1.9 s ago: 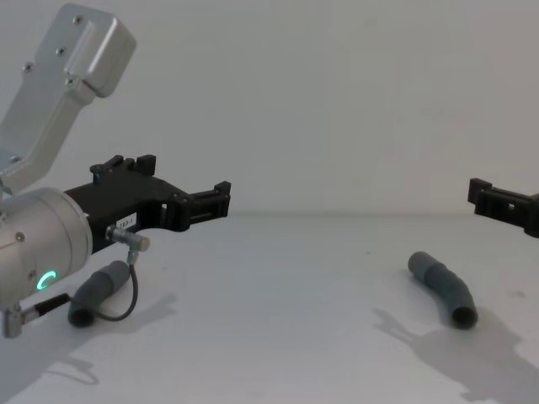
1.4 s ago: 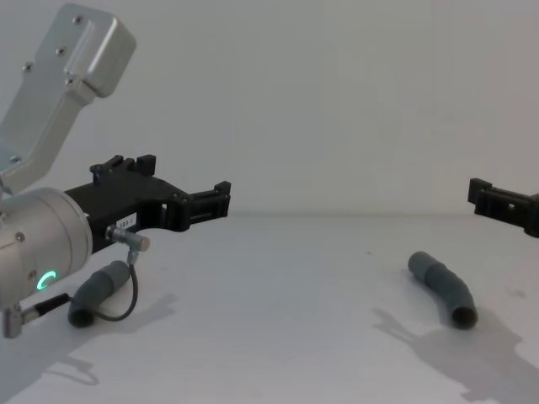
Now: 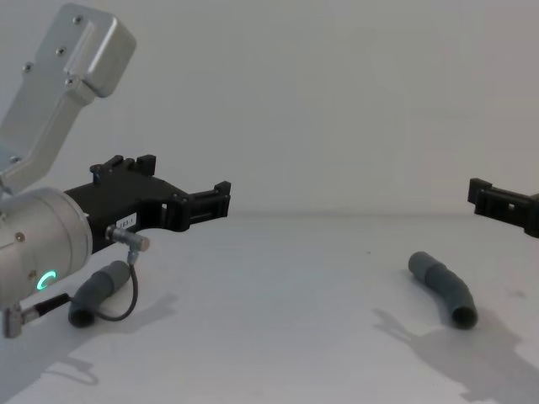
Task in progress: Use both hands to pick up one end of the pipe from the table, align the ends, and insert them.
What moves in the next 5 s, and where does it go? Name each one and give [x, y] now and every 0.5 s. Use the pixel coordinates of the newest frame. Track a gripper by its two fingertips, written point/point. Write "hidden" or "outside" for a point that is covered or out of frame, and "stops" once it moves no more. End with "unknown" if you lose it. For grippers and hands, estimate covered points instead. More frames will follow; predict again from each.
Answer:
robot's left gripper: [157, 160]/[227, 188] [155, 165]/[226, 192] [127, 189]/[201, 205] [66, 227]/[145, 237] [48, 237]/[124, 248] [50, 248]/[123, 258] [52, 259]/[123, 266] [61, 273]/[130, 278] [69, 284]/[136, 288] [79, 270]/[142, 280] [93, 260]/[142, 269]

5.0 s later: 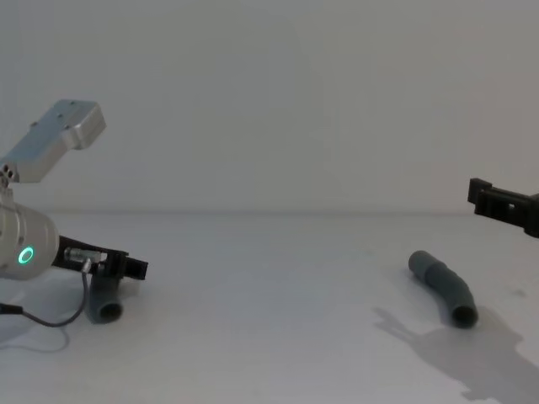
gray hose with white connector: [106, 287] [103, 287] [97, 288] [101, 283] [120, 261] [140, 239] [158, 216] [164, 201] [160, 193] [159, 189] [159, 188]
robot's left gripper: [93, 260]/[142, 269] [108, 259]/[128, 263] [110, 258]/[127, 262] [110, 258]/[127, 262] [127, 242]/[143, 247] [160, 212]/[174, 219] [188, 184]/[200, 194] [200, 165]/[211, 176] [199, 154]/[208, 167] [200, 150]/[208, 164] [200, 148]/[208, 163]
robot's right gripper: [469, 185]/outside [469, 185]/outside [469, 185]/outside [469, 185]/outside [469, 185]/outside [469, 185]/outside [469, 185]/outside [469, 185]/outside [469, 185]/outside [468, 185]/outside [436, 160]/[512, 149]

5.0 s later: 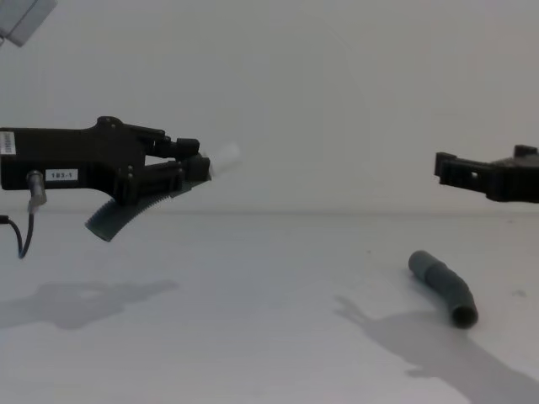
robot's right gripper: [436, 160]/[512, 149] [415, 172]/[489, 157] [425, 209]/[500, 192] [413, 233]/[488, 216] [393, 238]/[468, 223] [383, 251]/[456, 238] [381, 258]/[454, 245] [382, 258]/[454, 247] [390, 258]/[463, 246] [395, 260]/[467, 250] [403, 260]/[475, 254]

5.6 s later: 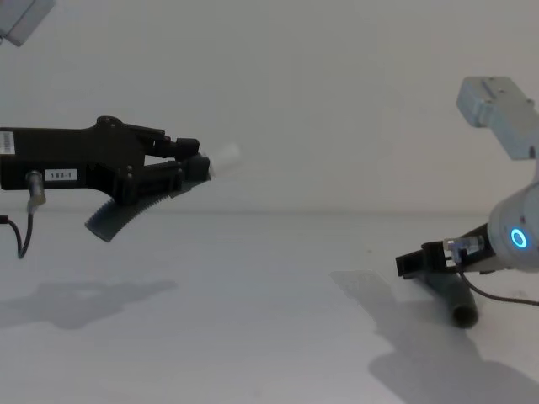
gray hose with white connector: [159, 188] [159, 188] [159, 188] [159, 187] [160, 187] [160, 186] [169, 173] [178, 160] [190, 151] [203, 158] [201, 166]
gray hose with gray socket: [445, 288] [445, 288] [445, 288] [444, 287] [444, 287] [443, 286] [445, 274] [447, 262] [450, 252] [462, 234] [476, 209]
robot's left gripper: [200, 148]/[208, 163] [200, 148]/[208, 163] [200, 148]/[208, 163] [200, 148]/[208, 163] [200, 148]/[208, 163] [201, 147]/[209, 161] [217, 129]/[222, 145] [221, 111]/[225, 128] [233, 110]/[237, 127] [247, 115]/[252, 132] [245, 129]/[248, 147]
robot's right gripper: [403, 266]/[474, 258] [407, 276]/[478, 268] [407, 284]/[479, 278] [413, 287]/[471, 282] [431, 286]/[453, 285] [434, 285]/[450, 284] [425, 261]/[439, 260] [429, 253]/[442, 251] [440, 257]/[450, 252] [454, 245]/[462, 237] [478, 218]/[484, 206]

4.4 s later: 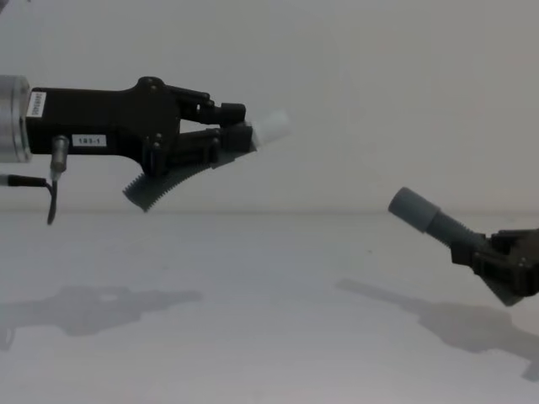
gray hose with white connector: [203, 156] [202, 166] [196, 166] [189, 166] [189, 164] [198, 166] [206, 168] [212, 169] [215, 168] [215, 171] [210, 174]
gray hose with gray socket: [458, 241] [478, 209] [467, 209] [456, 209] [441, 208] [429, 195] [413, 189] [394, 191] [379, 191] [373, 188] [369, 189]
robot's left gripper: [246, 114]/[251, 132] [247, 125]/[251, 143] [230, 139]/[230, 157] [228, 136]/[226, 154] [237, 132]/[234, 150] [248, 135]/[244, 153] [255, 138]/[252, 155] [261, 138]/[258, 155] [263, 137]/[261, 155] [261, 137]/[258, 154] [252, 139]/[249, 156]
robot's right gripper: [450, 249]/[458, 242] [474, 222]/[480, 211] [479, 208]/[484, 194] [460, 218]/[466, 202] [440, 223]/[446, 206] [427, 209]/[434, 192] [413, 205]/[420, 187] [393, 209]/[399, 191] [378, 208]/[385, 191] [370, 205]/[377, 188] [367, 207]/[374, 190]

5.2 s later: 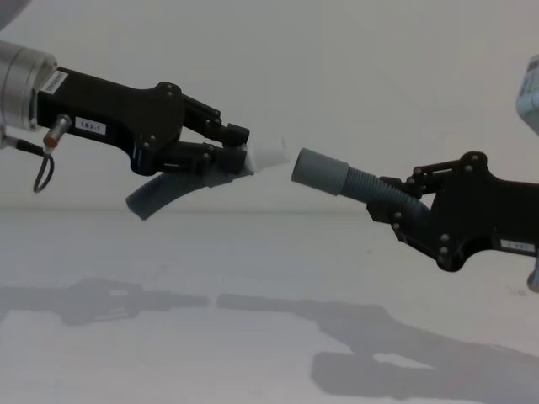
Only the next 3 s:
gray hose with white connector: [206, 174] [202, 177] [206, 177] [211, 178] [213, 179] [208, 183] [201, 184]
gray hose with gray socket: [368, 190] [368, 190] [365, 189] [361, 186] [358, 183] [355, 183] [353, 183]
robot's left gripper: [249, 140]/[246, 157] [246, 143]/[242, 160] [250, 146]/[246, 162] [254, 147]/[250, 163] [256, 149]/[252, 164] [253, 156]/[247, 171] [246, 159]/[240, 174]
robot's right gripper: [368, 207]/[374, 190] [368, 207]/[375, 190] [366, 207]/[373, 190] [362, 204]/[369, 187] [360, 201]/[366, 184] [358, 198]/[364, 181] [356, 199]/[361, 180]

